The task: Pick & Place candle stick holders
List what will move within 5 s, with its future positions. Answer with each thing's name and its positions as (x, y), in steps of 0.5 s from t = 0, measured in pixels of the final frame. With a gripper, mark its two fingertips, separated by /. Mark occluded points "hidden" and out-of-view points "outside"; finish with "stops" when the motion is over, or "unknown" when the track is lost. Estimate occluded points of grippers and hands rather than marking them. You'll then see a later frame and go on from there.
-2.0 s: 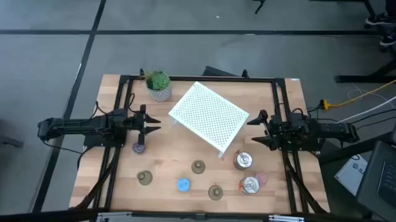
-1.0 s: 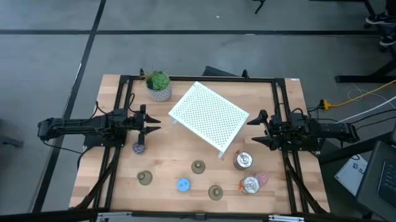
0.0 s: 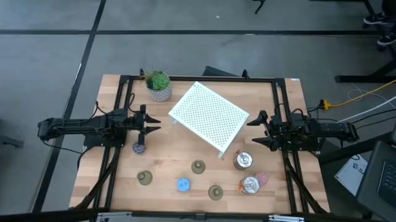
robot's right gripper: (252, 140)/(247, 126) (254, 143)/(248, 127) (247, 160)/(239, 143) (249, 184)/(237, 167) (241, 187)/(231, 170) (223, 185)/(216, 166) (210, 192)/(204, 173) (217, 201)/(209, 182) (209, 203)/(201, 185) (204, 195)/(199, 176) (200, 187)/(197, 169)

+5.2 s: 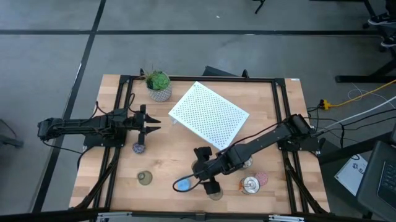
smoky glass candlestick holder: (198, 166) (198, 166) (198, 166) hidden hidden hidden hidden (204, 154) (217, 139) hidden hidden
robot's right gripper: (200, 182)/(197, 164) (202, 180)/(198, 163) (202, 174)/(200, 165) (202, 170)/(202, 168) (202, 170)/(201, 169) (197, 169)/(197, 168) (195, 163)/(195, 162) (212, 146)/(211, 146) (223, 133)/(223, 132) (232, 120)/(232, 119) (244, 111)/(244, 111)

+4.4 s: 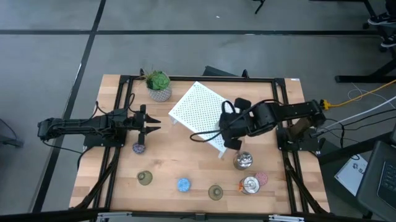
robot's right gripper: (228, 123)/(228, 122) (245, 112)/(245, 111) (240, 112)/(240, 111) (237, 113)/(237, 113) (235, 114)/(235, 113) (235, 115)/(235, 113) (235, 117)/(235, 111) (236, 119)/(237, 112) (238, 133)/(238, 126) (233, 154)/(233, 147) (228, 161)/(228, 154)

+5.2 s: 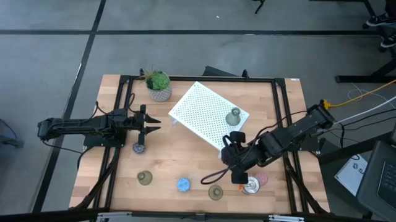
robot's right gripper: (227, 163)/(226, 156) (224, 170)/(223, 158) (226, 181)/(225, 168) (230, 189)/(231, 176) (227, 194)/(229, 181) (220, 197)/(221, 184) (210, 184)/(213, 172) (204, 190)/(203, 177) (211, 203)/(209, 190) (218, 204)/(217, 194) (216, 201)/(216, 193)

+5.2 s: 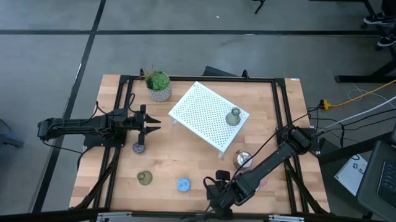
smoky glass candlestick holder: hidden hidden hidden (198, 184) (187, 180) (189, 178) (214, 156) (219, 136) hidden hidden hidden
robot's right gripper: (216, 200)/(216, 192) (213, 193)/(213, 191) (207, 190)/(207, 189) (203, 178)/(203, 177) (194, 173)/(194, 172) (197, 167)/(197, 167) (221, 148)/(221, 148) (227, 129)/(227, 129) (228, 123)/(228, 123) (228, 126)/(228, 125) (226, 130)/(227, 126)

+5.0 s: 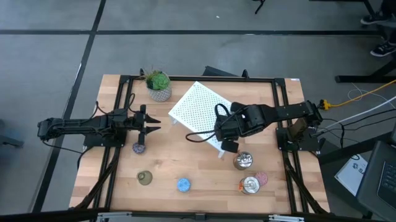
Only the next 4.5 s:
robot's right gripper: (226, 130)/(227, 126) (223, 136)/(225, 130) (220, 147)/(221, 146) (220, 142)/(220, 142) (222, 136)/(222, 136) (225, 131)/(225, 131) (222, 135)/(222, 135) (213, 166)/(213, 166) (206, 178)/(207, 171) (202, 172)/(203, 163)

